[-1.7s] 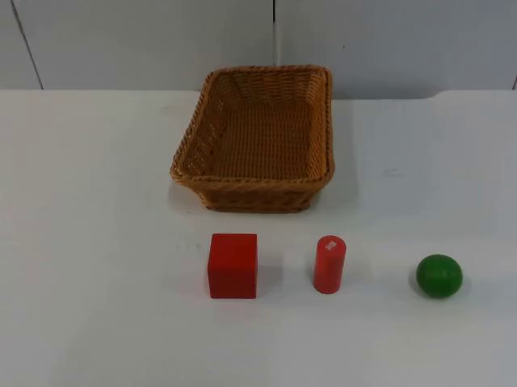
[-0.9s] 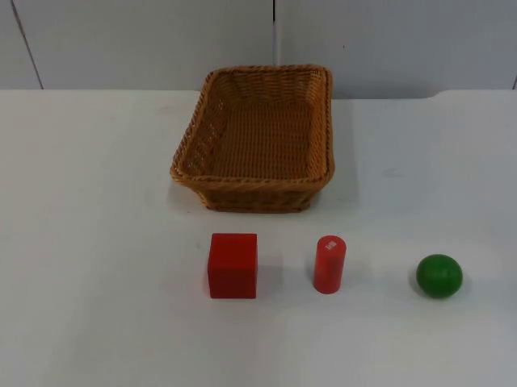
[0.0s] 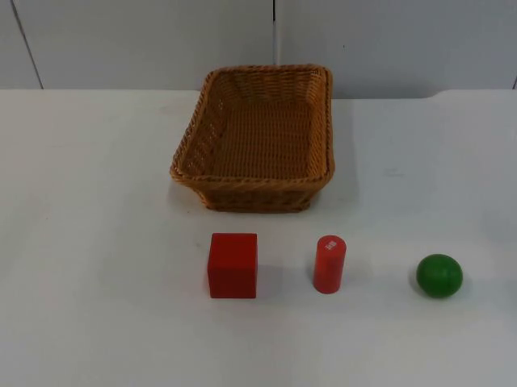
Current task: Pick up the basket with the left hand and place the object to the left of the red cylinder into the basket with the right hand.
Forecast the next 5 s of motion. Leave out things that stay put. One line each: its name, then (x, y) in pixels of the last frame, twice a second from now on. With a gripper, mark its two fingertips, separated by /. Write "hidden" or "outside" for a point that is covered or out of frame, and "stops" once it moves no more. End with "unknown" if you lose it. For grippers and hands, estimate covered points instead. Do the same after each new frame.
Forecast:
brown wicker basket: (256, 139) (256, 139) (256, 139) (255, 132) (252, 97) (215, 70) (127, 55) (55, 100) (19, 174) (6, 161) (5, 162)
left gripper: outside outside outside (176, 130)/(237, 125) (183, 92)/(215, 88) (150, 60)/(163, 57) (56, 39)/(68, 36) (0, 26)/(11, 23) outside outside outside

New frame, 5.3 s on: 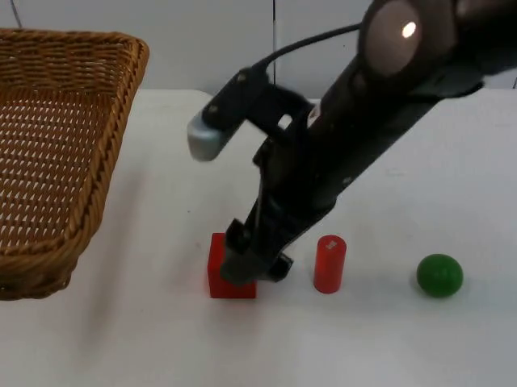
brown wicker basket: (5, 162) (5, 162) (5, 162) (5, 162) (7, 160) (9, 159) (8, 160) (8, 160) (31, 160) (60, 159) (123, 174)
red cube: (233, 265) (233, 265) (239, 155) (245, 45) (133, 61) (21, 101) (26, 114) (32, 126) (56, 131) (85, 133) (155, 155)
right gripper: (230, 280)/(260, 230) (221, 297)/(246, 242) (229, 180)/(250, 137) (237, 64)/(254, 32) (122, 77)/(145, 47) (5, 114)/(36, 82) outside outside outside outside outside

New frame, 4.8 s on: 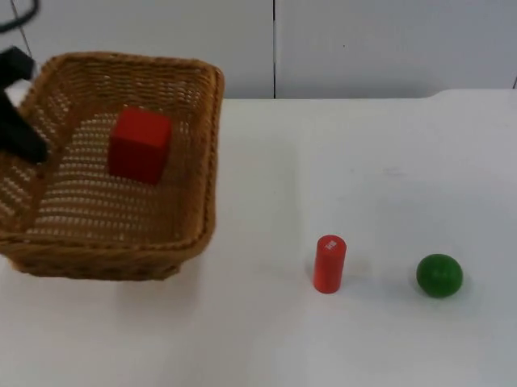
brown wicker basket: (115, 165) (134, 187) (140, 198) stops
red cube: (140, 145) (177, 171) (191, 182) stops
left gripper: (28, 161)/(44, 158) (66, 190)/(81, 187) (60, 202)/(109, 190) outside outside outside outside outside outside outside outside

